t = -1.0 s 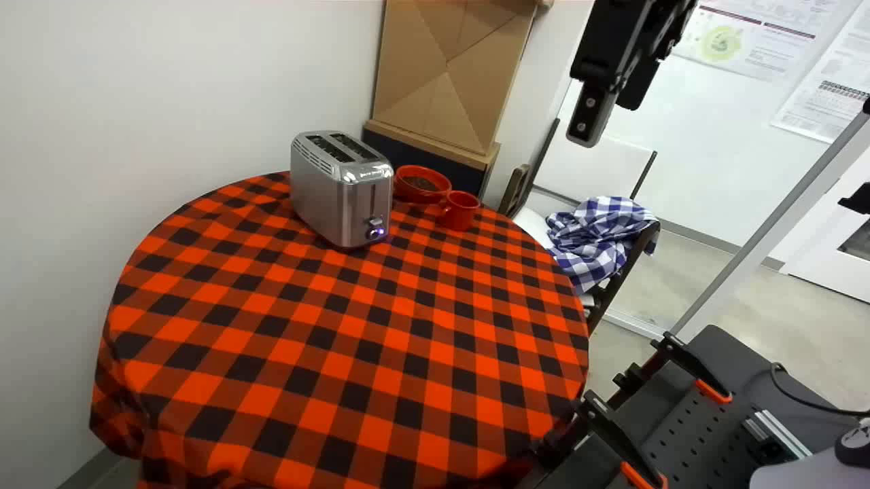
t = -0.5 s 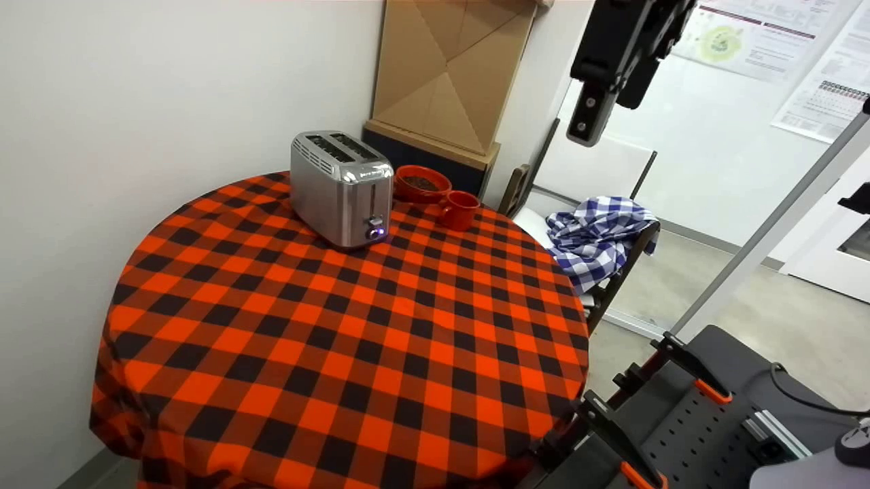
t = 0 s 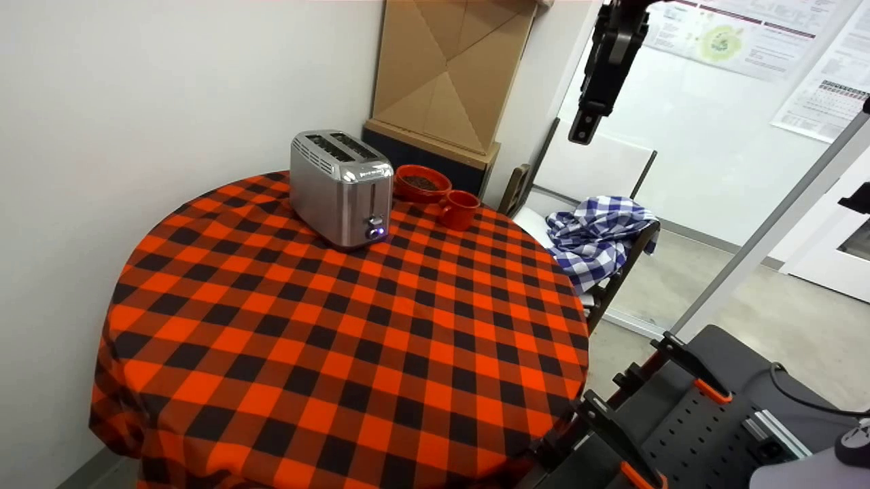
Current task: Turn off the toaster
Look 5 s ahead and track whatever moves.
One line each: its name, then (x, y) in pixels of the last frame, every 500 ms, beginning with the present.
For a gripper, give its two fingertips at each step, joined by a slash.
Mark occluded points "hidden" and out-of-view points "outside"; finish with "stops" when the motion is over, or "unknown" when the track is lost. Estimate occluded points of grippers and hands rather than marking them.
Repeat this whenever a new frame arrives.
gripper: (586, 92)/(575, 138) (548, 152)/(558, 186) (493, 187)/(494, 214) (459, 203)/(454, 228) (440, 212)/(428, 237) (430, 215)/(415, 239) (417, 210)/(402, 234) (416, 212)/(400, 236) (412, 211)/(395, 234) (409, 212)/(392, 235) (403, 211)/(385, 233)

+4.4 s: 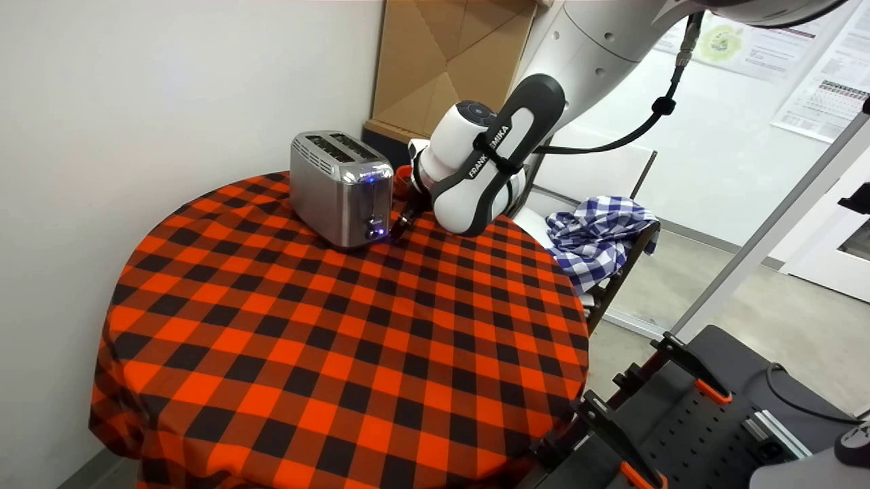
gripper: (410, 212)/(393, 235) (404, 210)/(386, 233) (402, 212)/(383, 234) (402, 213)/(383, 235) (401, 209)/(383, 231) (398, 206)/(381, 228) (394, 221)/(384, 242) (427, 241)/(421, 251) (458, 243)/(437, 244) (520, 221)/(487, 218) (564, 208)/(526, 207)

